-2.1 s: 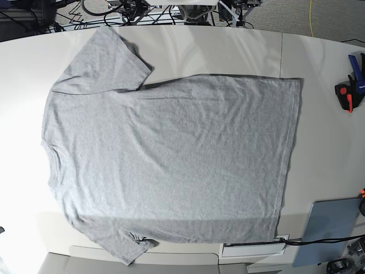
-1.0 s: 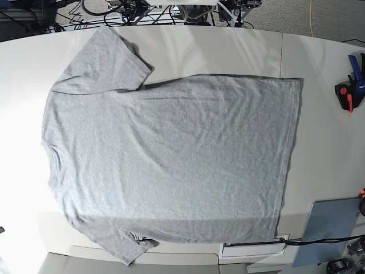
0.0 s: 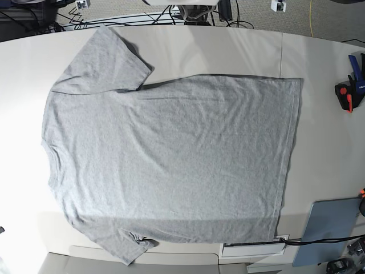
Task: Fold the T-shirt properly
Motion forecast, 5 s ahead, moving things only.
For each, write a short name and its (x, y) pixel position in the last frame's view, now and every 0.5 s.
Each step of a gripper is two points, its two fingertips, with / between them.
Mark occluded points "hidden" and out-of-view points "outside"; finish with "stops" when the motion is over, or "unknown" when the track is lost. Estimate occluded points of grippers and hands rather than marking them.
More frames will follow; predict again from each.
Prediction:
robot's left gripper: outside (291, 19)/(283, 16) (298, 72)/(292, 64) (283, 91)/(278, 79) (288, 87)/(283, 76) (291, 95)/(285, 83) (290, 103)/(284, 92) (278, 84)/(278, 84) stops
robot's right gripper: outside outside/(89, 1) (62, 41)/(57, 46) (55, 53)/(46, 62) (55, 56)/(46, 65) (55, 58)/(46, 67) (54, 58)/(45, 68) (55, 57)/(46, 67) (63, 40)/(56, 58) (80, 39)/(77, 56) (71, 44)/(68, 61)

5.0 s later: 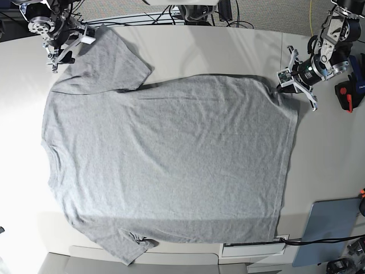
grey T-shirt: (164, 152) (164, 152) (164, 152) (165, 152) (161, 144) (160, 140) (162, 144) (163, 148) (165, 155) (164, 159) (164, 160)
robot's left gripper: (277, 87)/(277, 86) (274, 88)/(274, 87) (275, 88)/(274, 87) (275, 88)/(274, 88) (273, 82)/(273, 82) (285, 52)/(285, 51) (305, 67)/(305, 66) (300, 94)/(300, 94) (298, 118)/(297, 117) (292, 131)/(292, 130) (288, 131)/(287, 130)
robot's right gripper: (71, 44)/(68, 61) (75, 49)/(71, 66) (84, 59)/(80, 76) (85, 65)/(82, 80) (76, 60)/(76, 60) (68, 41)/(68, 41) (66, 61)/(65, 61) (58, 101)/(57, 101) (57, 121)/(56, 122) (55, 131)/(55, 132) (49, 139)/(48, 140)

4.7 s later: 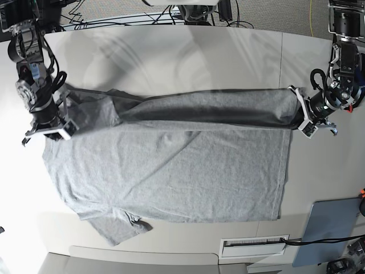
grey T-shirt: (164, 159) (164, 162) (164, 162) (163, 162) (163, 162) (162, 162) (161, 151) (161, 140) (160, 134) (156, 120) (155, 108)
robot's left gripper: (292, 130)/(292, 130) (292, 139)/(291, 139) (294, 144)/(290, 141) (294, 144)/(283, 136) (275, 133)/(274, 133) (263, 117)/(262, 117) (266, 98)/(266, 98) (269, 76)/(269, 76) (269, 76)/(268, 76) (267, 56)/(267, 56) (269, 46)/(268, 46)
robot's right gripper: (53, 135)/(53, 135) (50, 140)/(49, 141) (51, 141)/(51, 142) (61, 137)/(51, 145) (59, 124)/(59, 124) (66, 103)/(66, 103) (51, 79)/(51, 79) (54, 74)/(54, 75) (55, 70)/(54, 70) (49, 44)/(49, 45) (43, 50)/(43, 50)

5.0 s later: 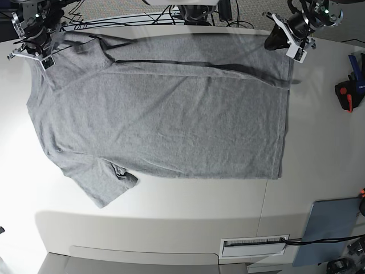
grey T-shirt: (155, 108) (163, 103) stops
robot's left gripper: (269, 46)/(268, 46) (283, 50)/(276, 46) (301, 103)/(284, 95) (307, 158)/(292, 156) (298, 174)/(284, 174) (285, 170)/(272, 170) (276, 168)/(275, 168) stops
robot's right gripper: (43, 50)/(43, 50) (42, 76)/(42, 77) (45, 102)/(29, 106) (50, 134)/(35, 135) (65, 137)/(49, 139) (65, 135)/(49, 137) (63, 158)/(43, 161) (86, 172)/(68, 175) (92, 172)/(74, 177) (88, 175)/(70, 179) (84, 167)/(69, 170)

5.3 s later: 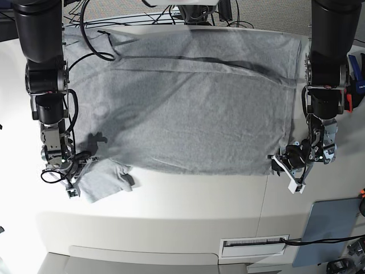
grey T-shirt: (161, 104) (159, 106) (159, 106) (159, 107) (158, 108) (158, 111) (158, 106) (158, 97) (157, 87) (156, 85) (156, 83)
robot's left gripper: (274, 167)/(273, 167) (274, 167)/(273, 167) (274, 166)/(273, 166) (274, 166)/(273, 166) (273, 168)/(272, 168) (268, 174)/(267, 174) (271, 164)/(270, 164) (283, 146)/(282, 146) (280, 116)/(279, 116) (281, 108)/(280, 108) (282, 105)/(282, 104)
robot's right gripper: (78, 166)/(77, 166) (71, 169)/(63, 171) (72, 165)/(59, 165) (70, 161)/(64, 160) (61, 177)/(59, 177) (55, 171)/(53, 171) (36, 164)/(34, 165) (33, 146)/(32, 146) (27, 120)/(26, 120) (35, 98)/(34, 99) (38, 84)/(37, 84)

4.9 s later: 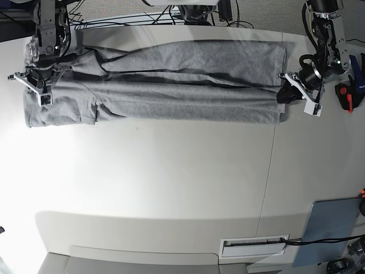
grey T-shirt: (156, 83) (157, 83) (157, 83) (161, 82) (176, 84) (178, 86) (152, 86) (142, 86) stops
robot's left gripper: (282, 105)/(282, 104) (287, 105)/(279, 104) (281, 99)/(272, 98) (263, 96)/(260, 96) (293, 99)/(292, 99) (277, 110)/(275, 109) (178, 98)/(176, 97) (160, 104)/(155, 101) (163, 113)/(149, 100) (166, 69)/(158, 53) (192, 77)/(185, 61)
robot's right gripper: (38, 86)/(37, 87) (41, 82)/(34, 83) (40, 83)/(33, 84) (40, 84)/(33, 85) (34, 104)/(27, 105) (37, 108)/(29, 108) stops

